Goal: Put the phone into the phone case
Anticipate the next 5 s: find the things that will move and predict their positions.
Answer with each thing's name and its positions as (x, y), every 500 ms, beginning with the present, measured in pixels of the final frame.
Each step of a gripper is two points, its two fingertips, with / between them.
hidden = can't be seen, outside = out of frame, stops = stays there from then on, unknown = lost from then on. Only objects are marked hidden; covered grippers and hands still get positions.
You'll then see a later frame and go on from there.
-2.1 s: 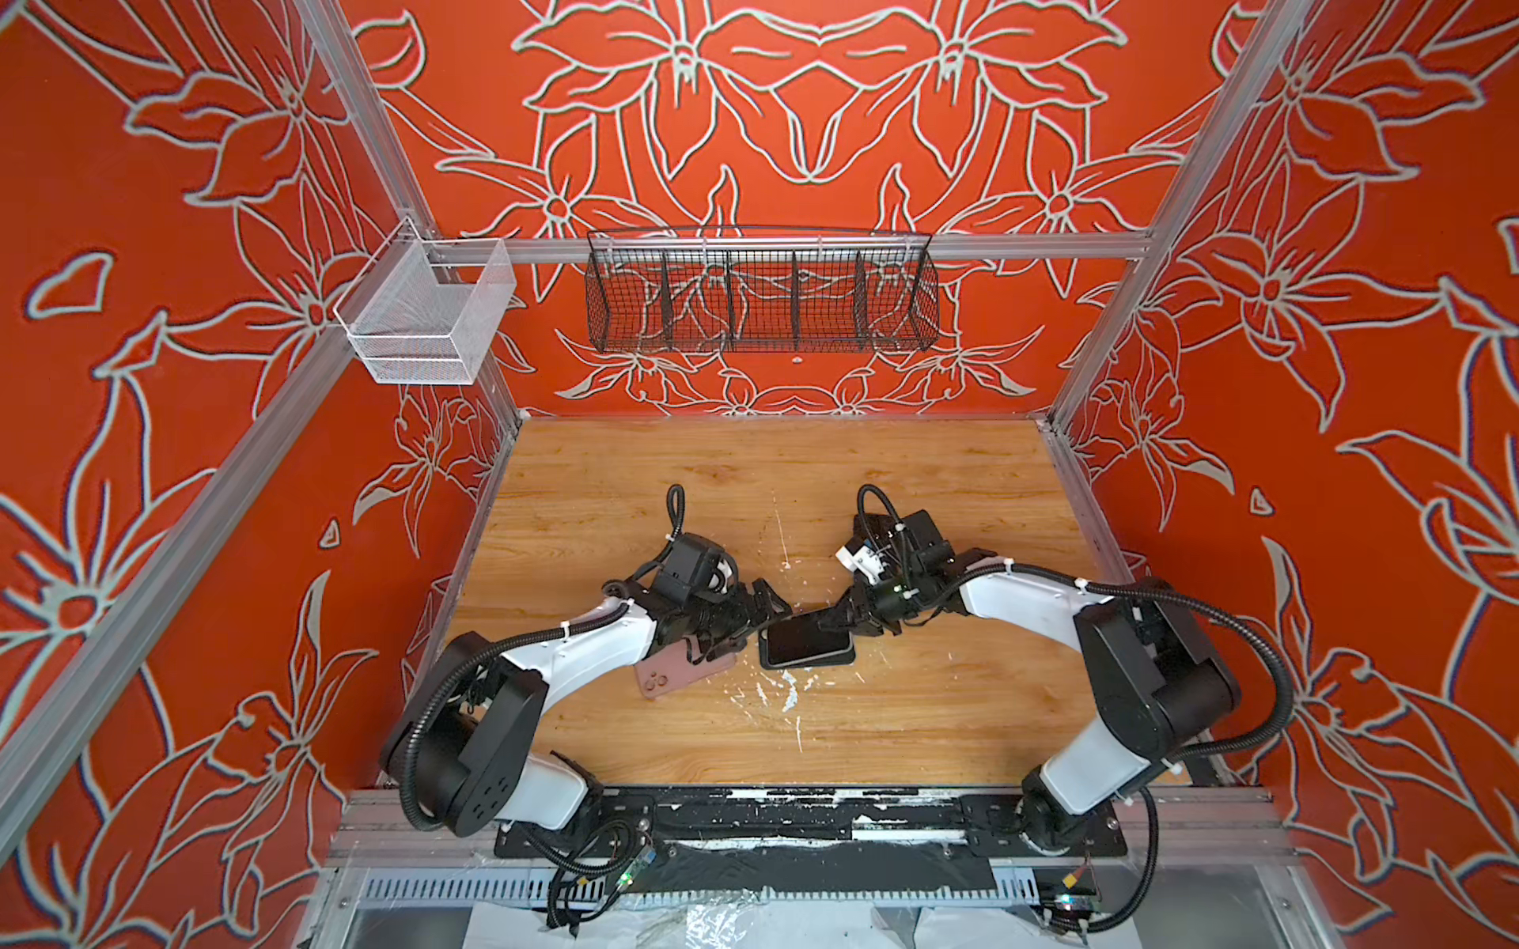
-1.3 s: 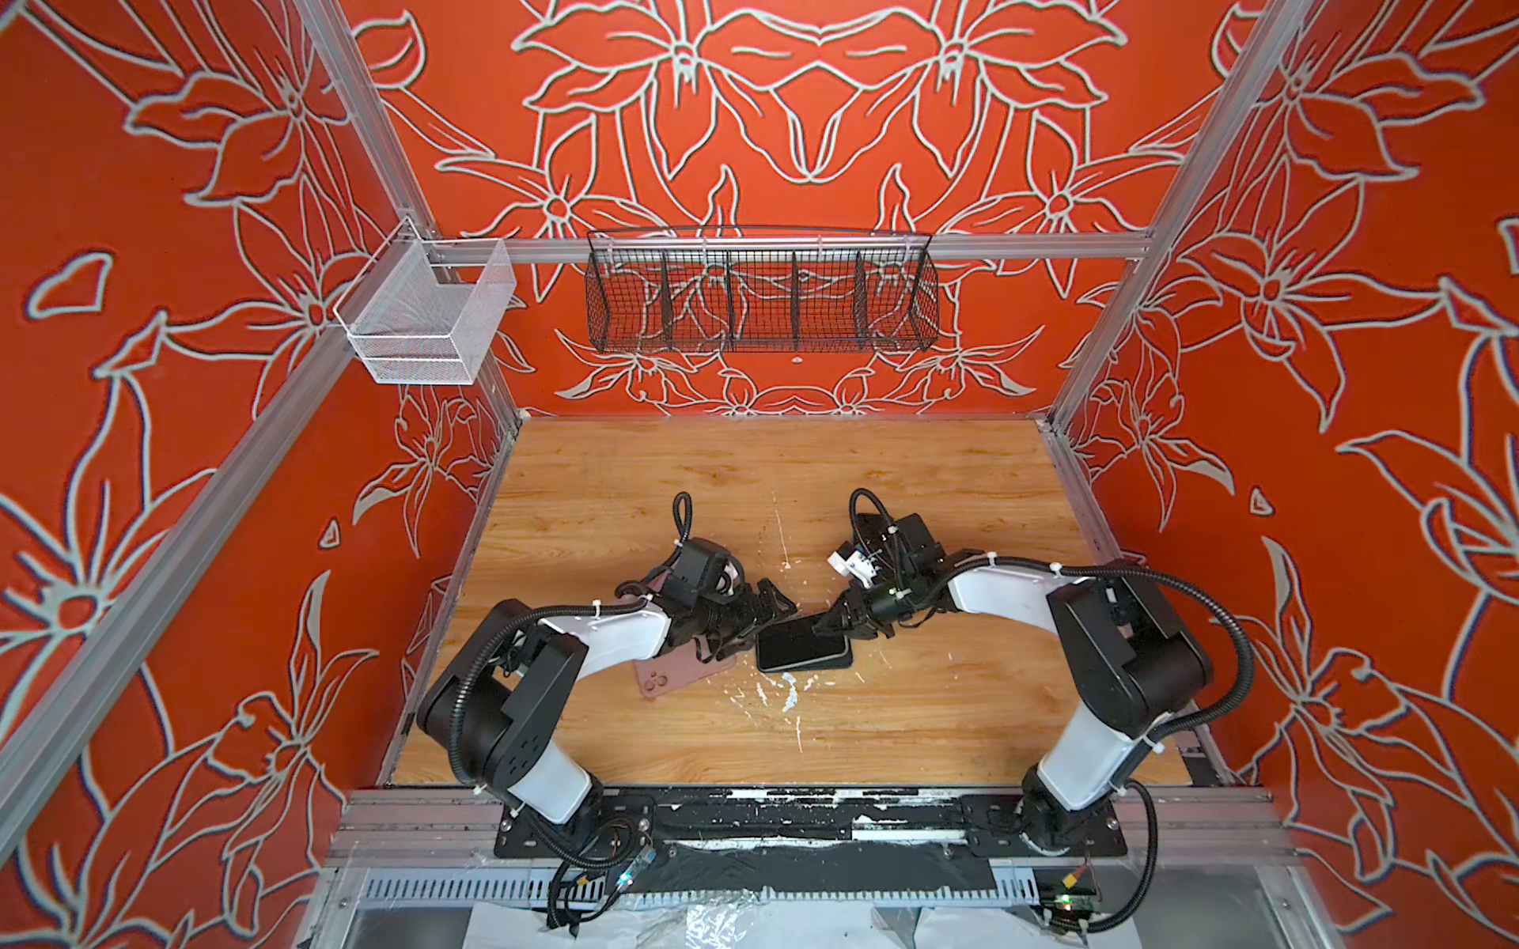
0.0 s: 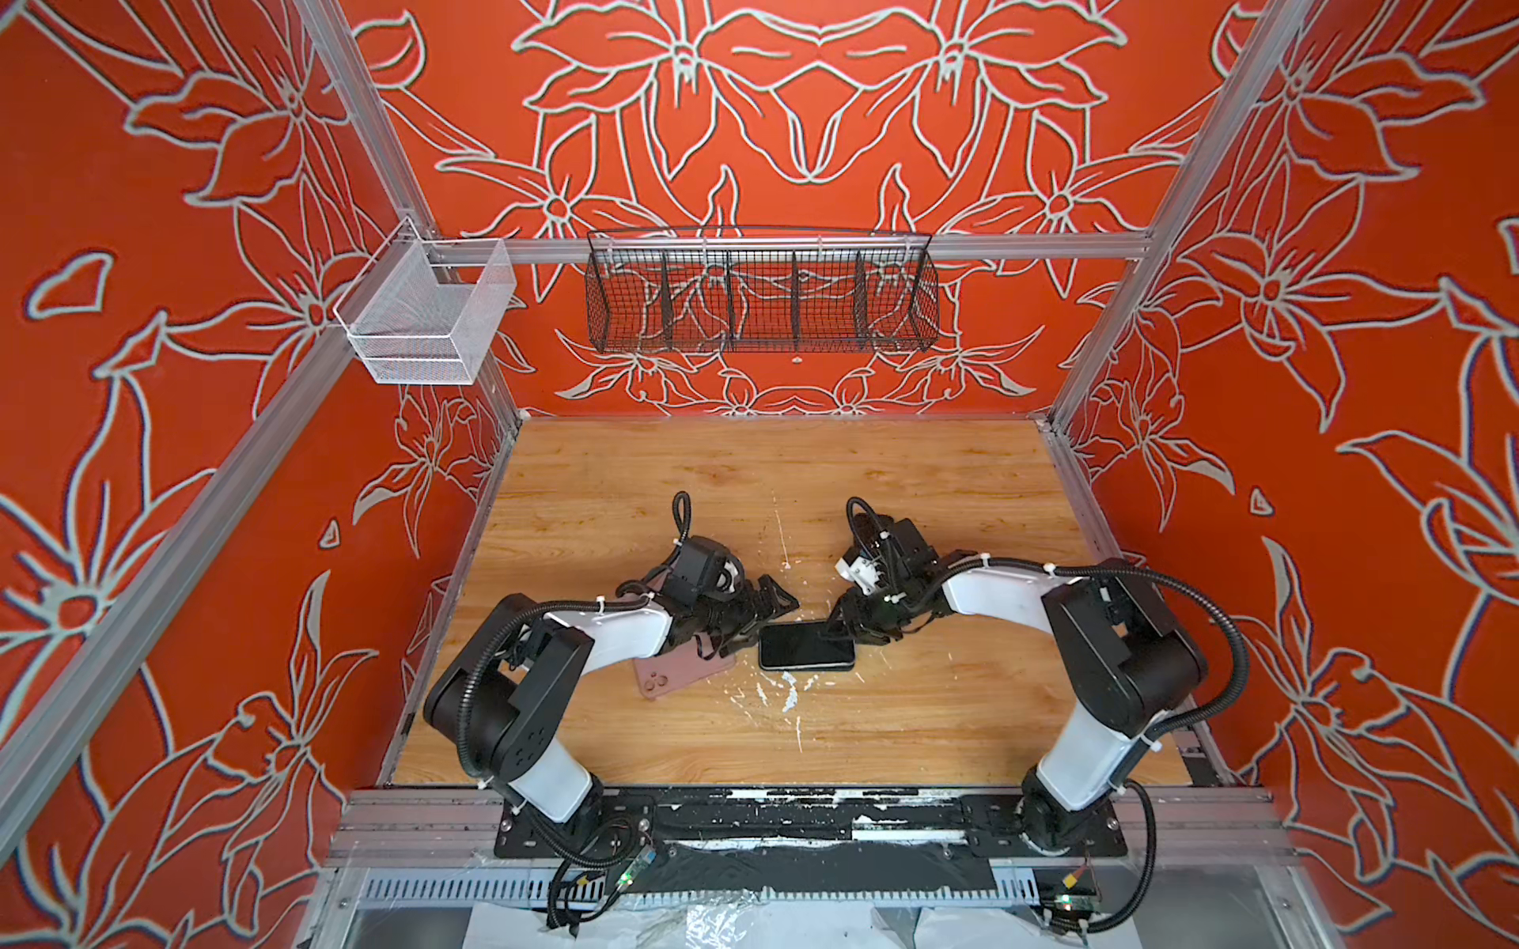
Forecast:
robot's right gripper: (823, 634)/(839, 638) (833, 625)/(857, 627) (845, 624)/(869, 623) (845, 647)/(856, 646) (832, 644)/(842, 643) (835, 627)/(855, 627) (849, 658)/(873, 662) (833, 645)/(855, 651) (823, 644)/(841, 650) stops

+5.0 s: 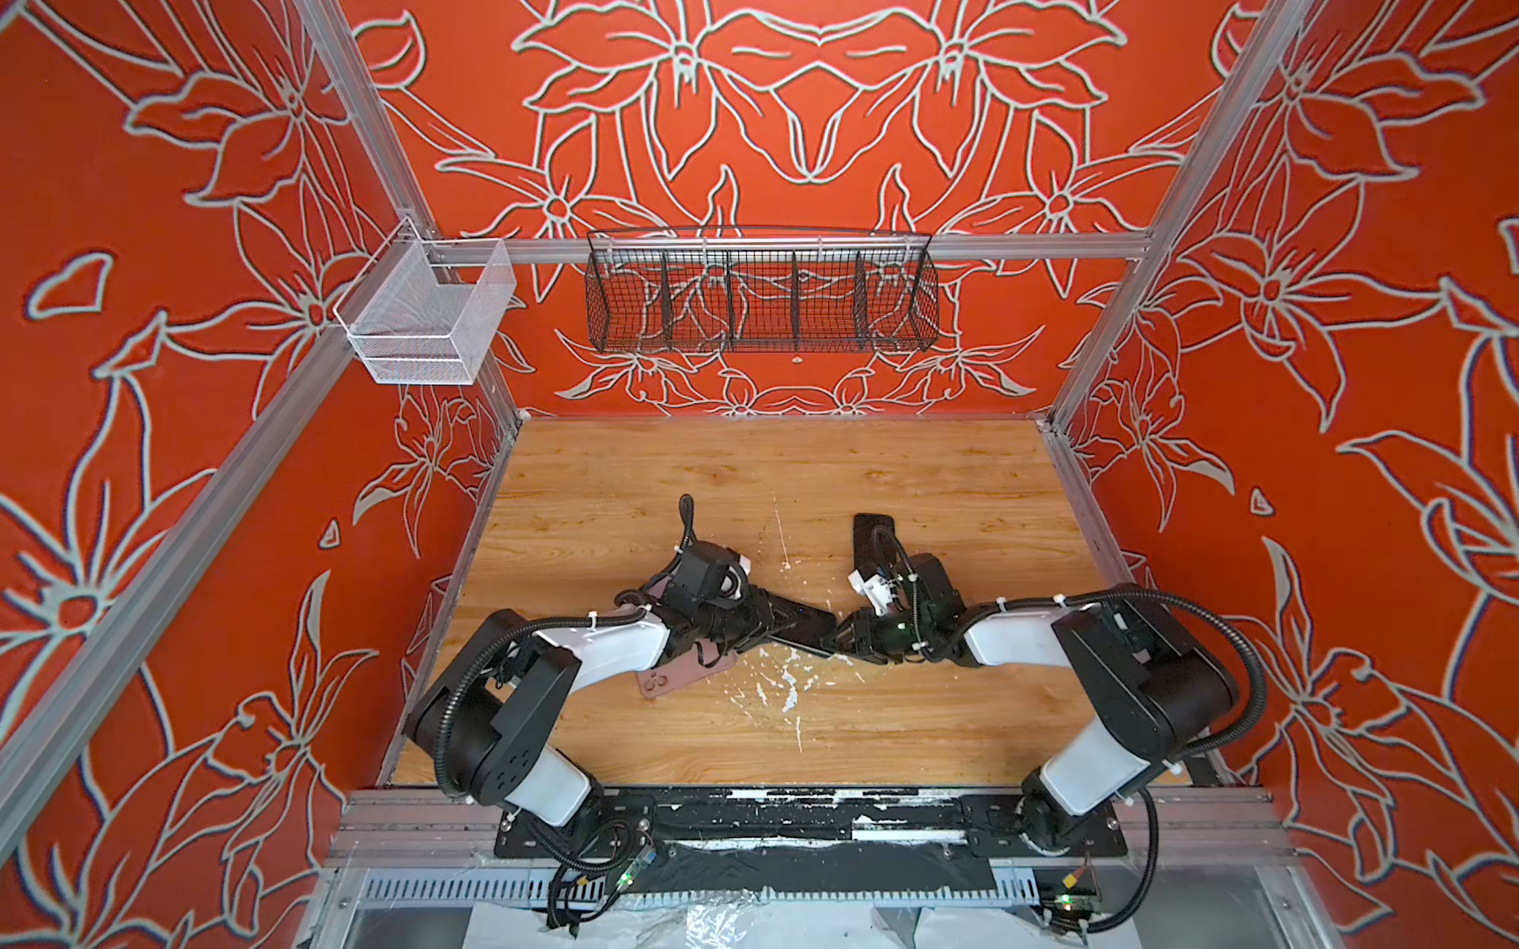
black phone in a case: (795, 624) (797, 619) (797, 617) (809, 603) (847, 524) (866, 525) (876, 525) (879, 522) (880, 518) (875, 510) (871, 508)
robot's left gripper: (779, 631)/(796, 619) (783, 629)/(793, 621) (787, 624)/(791, 621) (800, 608)/(803, 605) (837, 534)/(838, 531) (851, 532)/(852, 529) (864, 533)/(864, 529) (864, 532)/(865, 529) (875, 526)/(878, 512) (881, 515)/(884, 504) (882, 511)/(884, 507)
robot's right gripper: (824, 644)/(834, 648) (824, 643)/(833, 647) (825, 641)/(835, 646) (859, 589)/(874, 599) (905, 587)/(918, 606) (932, 548)/(935, 568) (925, 531)/(923, 545) (923, 528)/(922, 533) (916, 533)/(916, 538) (898, 532)/(898, 536) (888, 532)/(889, 536)

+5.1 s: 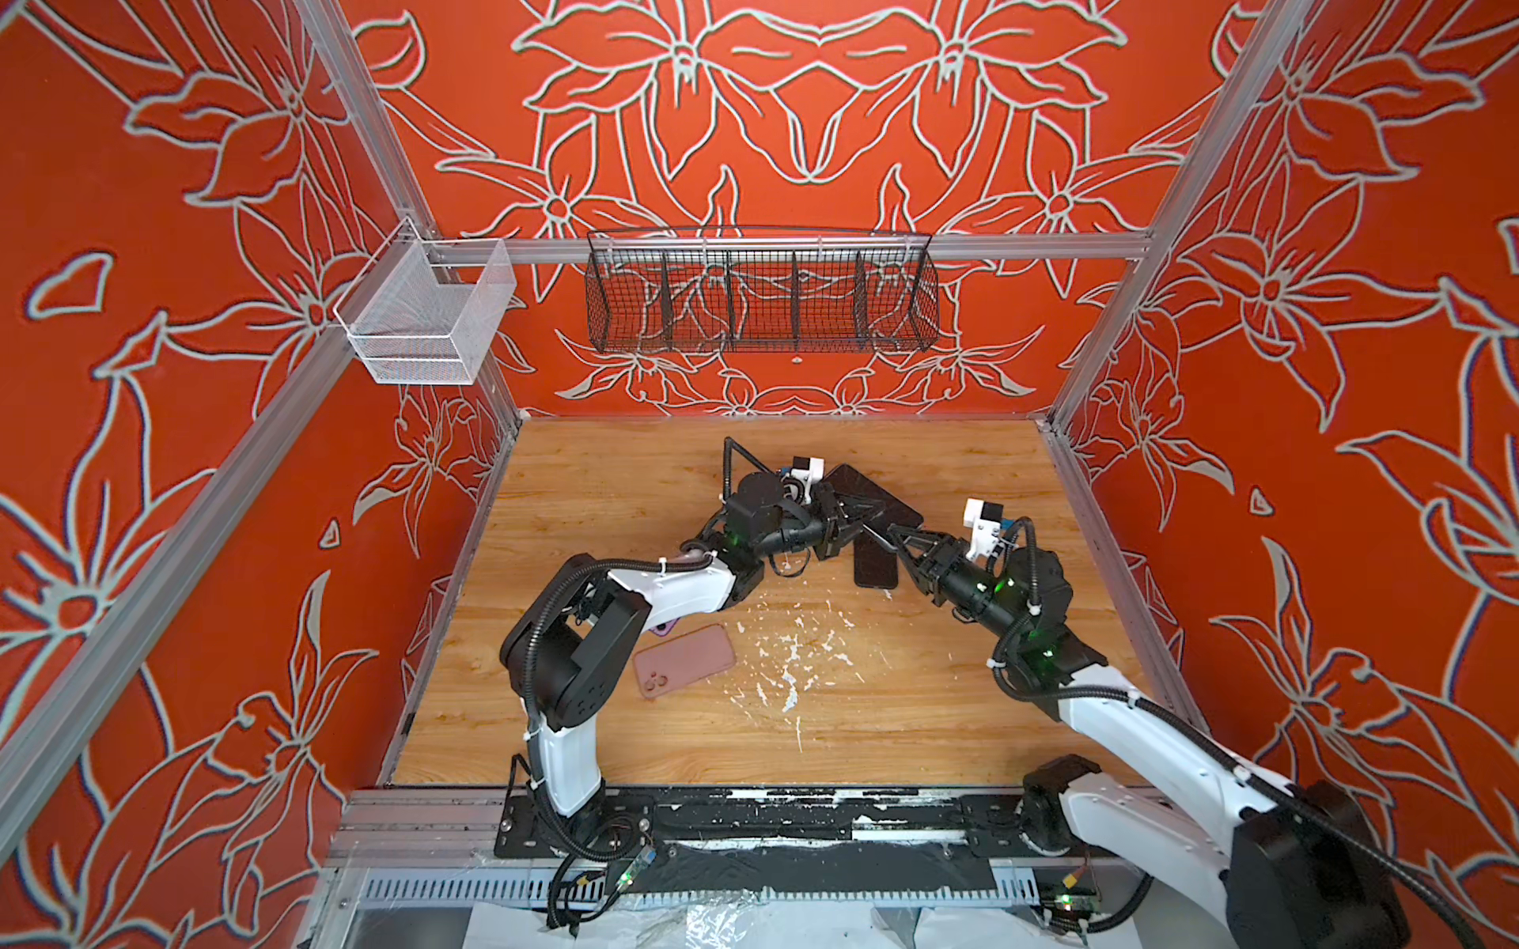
black phone in a case: (871, 508) (868, 514) (865, 521) (866, 522) (859, 521) (852, 517) (853, 528) (859, 540) (862, 544) (866, 557) (871, 565)
robot's left gripper: (884, 512)/(885, 508) (882, 524)/(883, 521) (873, 532)/(875, 529) (874, 529)/(875, 526) (872, 526)/(874, 521) (873, 513)/(874, 510) (870, 517)/(871, 515) (885, 541)/(888, 539) (884, 545)/(886, 544) (893, 567)/(894, 566) (897, 572)/(898, 571)
robot's right gripper: (889, 532)/(890, 540) (910, 553)/(916, 568) (910, 549)/(910, 557) (909, 545)/(909, 549) (897, 550)/(897, 553) (883, 547)/(885, 550) (883, 549)/(885, 553) (884, 575)/(885, 576) (923, 536)/(931, 544) (909, 505)/(910, 511) (890, 502)/(890, 504)

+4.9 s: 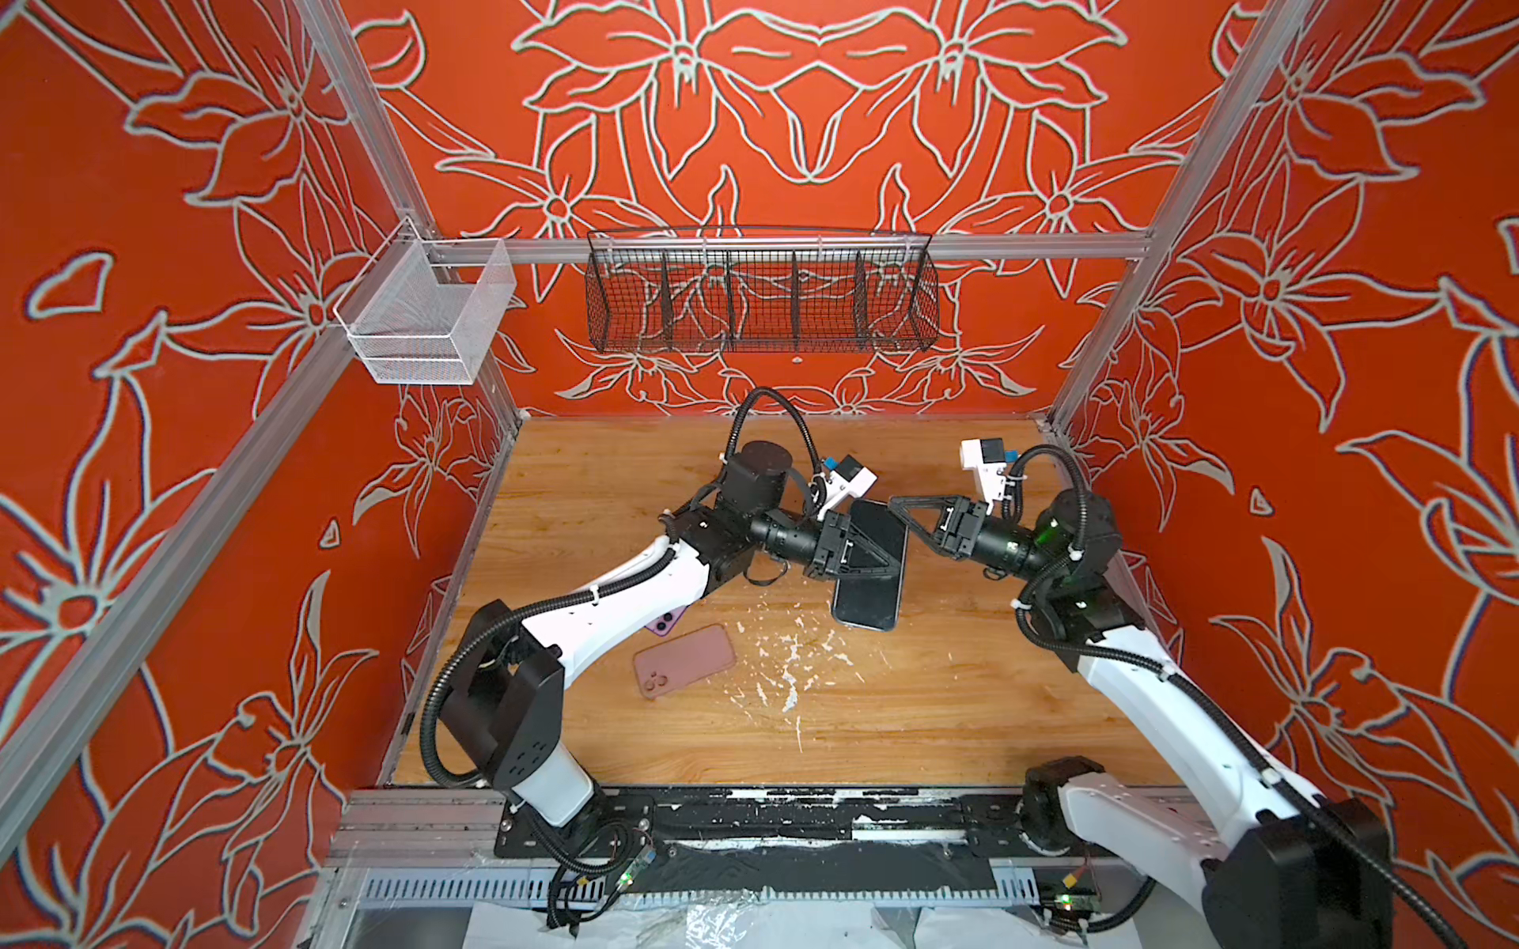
black phone in a case: (871, 565) (871, 565) (871, 567) (871, 572) (883, 572) (887, 570) (890, 567) (884, 539) (878, 510) (876, 504) (874, 498)
robot's left gripper: (895, 572)/(897, 571) (896, 572)/(898, 571) (896, 573)/(898, 572) (895, 575)/(900, 570) (878, 594)/(884, 588) (871, 595)/(875, 590) (871, 589)/(873, 587) (869, 578)/(871, 576) (867, 534)/(868, 532) (866, 522)/(868, 520) (863, 520)/(865, 518)
robot's right gripper: (891, 502)/(891, 506) (889, 503)/(891, 503) (880, 513)/(882, 514) (888, 513)/(890, 515) (905, 519)/(908, 522) (910, 518)/(913, 522) (913, 514)/(915, 518) (899, 511)/(904, 521) (895, 531)/(897, 541) stops

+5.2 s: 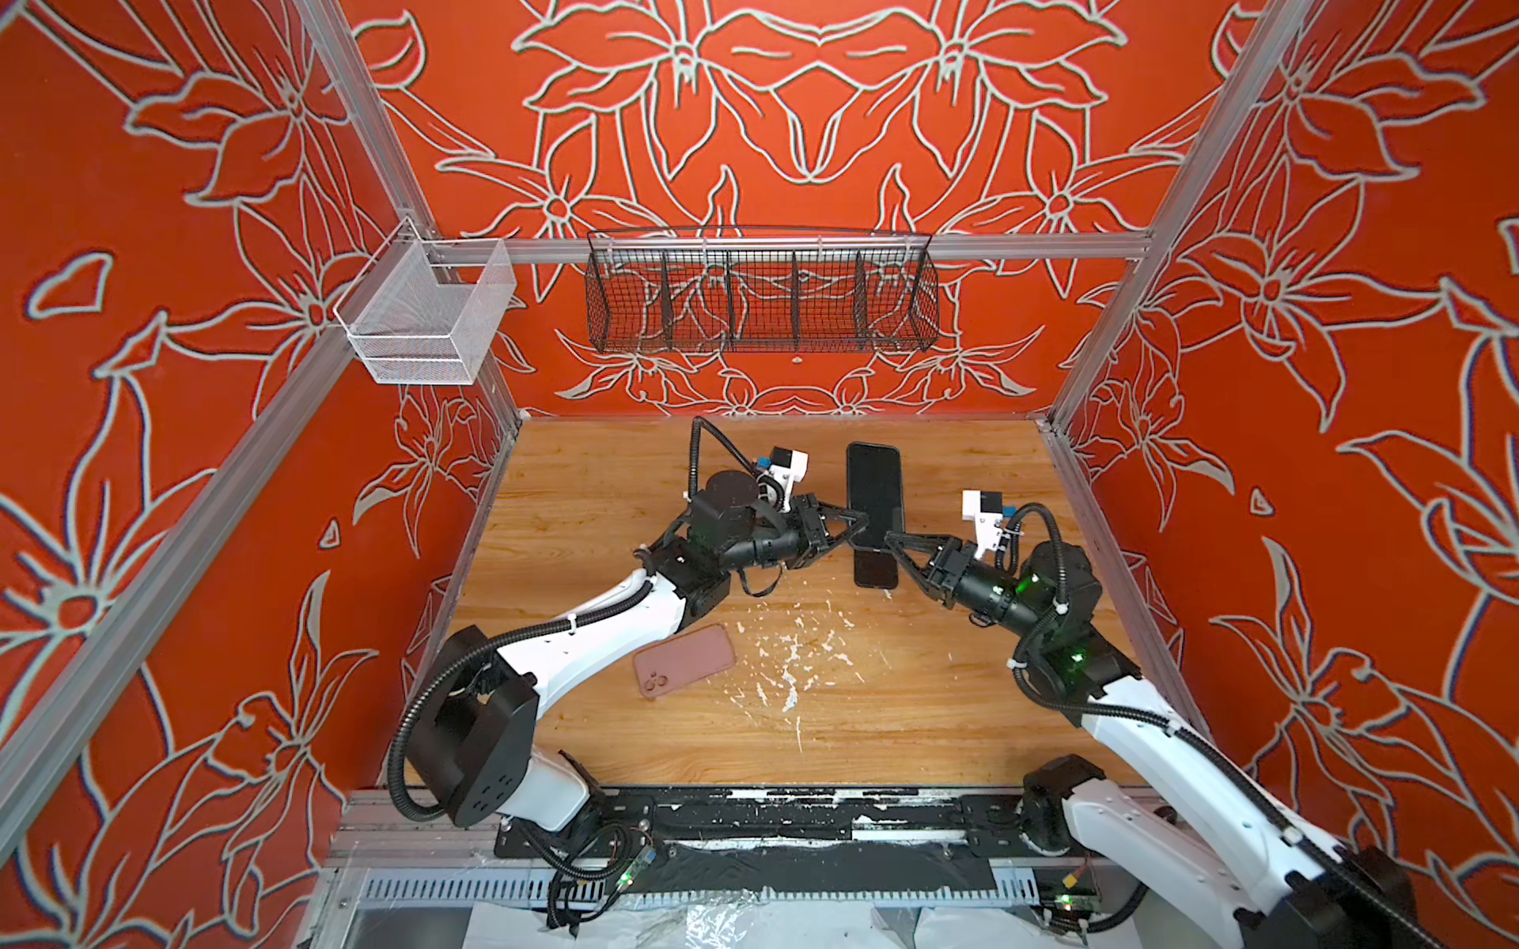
black phone in a case: (873, 496) (864, 489) (876, 527) (874, 544) (866, 546) (839, 559) (818, 553) (807, 549) stops
robot's left gripper: (863, 521)/(865, 520) (854, 518)/(856, 516) (857, 552)/(860, 550) (852, 571)/(854, 570) (847, 569)/(849, 568) (822, 573)/(825, 572) (816, 561)/(820, 560) (803, 566)/(806, 564) (787, 568)/(797, 564) (736, 551)/(778, 532) (623, 592)/(676, 560)
robot's right gripper: (890, 536)/(891, 542) (886, 523)/(887, 525) (898, 501)/(907, 510) (890, 502)/(893, 505) (905, 506)/(918, 517) (946, 556)/(970, 571) (939, 576)/(963, 592) (933, 577)/(957, 592) (933, 575)/(956, 589) (930, 555)/(956, 567) (832, 547)/(859, 546)

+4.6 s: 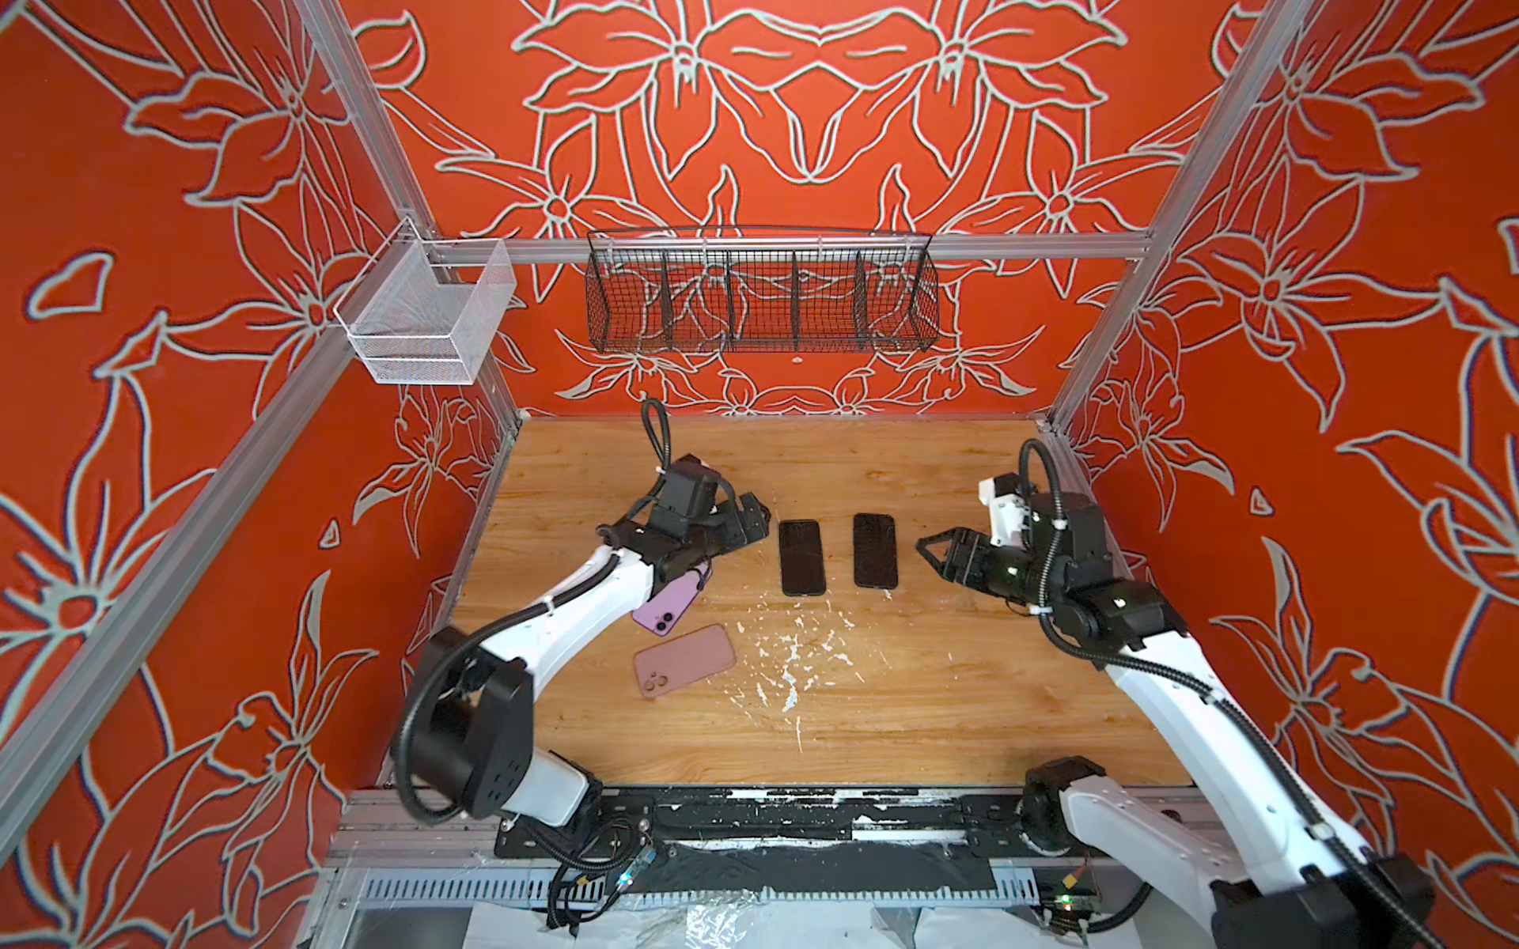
lilac phone: (674, 593) (674, 593) (674, 593) (674, 593) (677, 592) (689, 592) (703, 594) stops
robot's left gripper: (717, 535)/(765, 514) (607, 620)/(658, 583) (609, 655)/(649, 608) (624, 643)/(657, 596) (632, 616)/(659, 570) (642, 598)/(665, 553) (662, 586)/(685, 544) (649, 571)/(688, 533) (660, 612)/(700, 576) stops
robot's right gripper: (918, 545)/(944, 554) (812, 544)/(839, 541) (729, 553)/(760, 544) (699, 550)/(732, 543) (685, 552)/(716, 547) (689, 561)/(718, 559) (715, 581)/(746, 583) (719, 571)/(751, 574) (720, 578)/(754, 582) (720, 588)/(754, 592) (716, 589)/(748, 593)

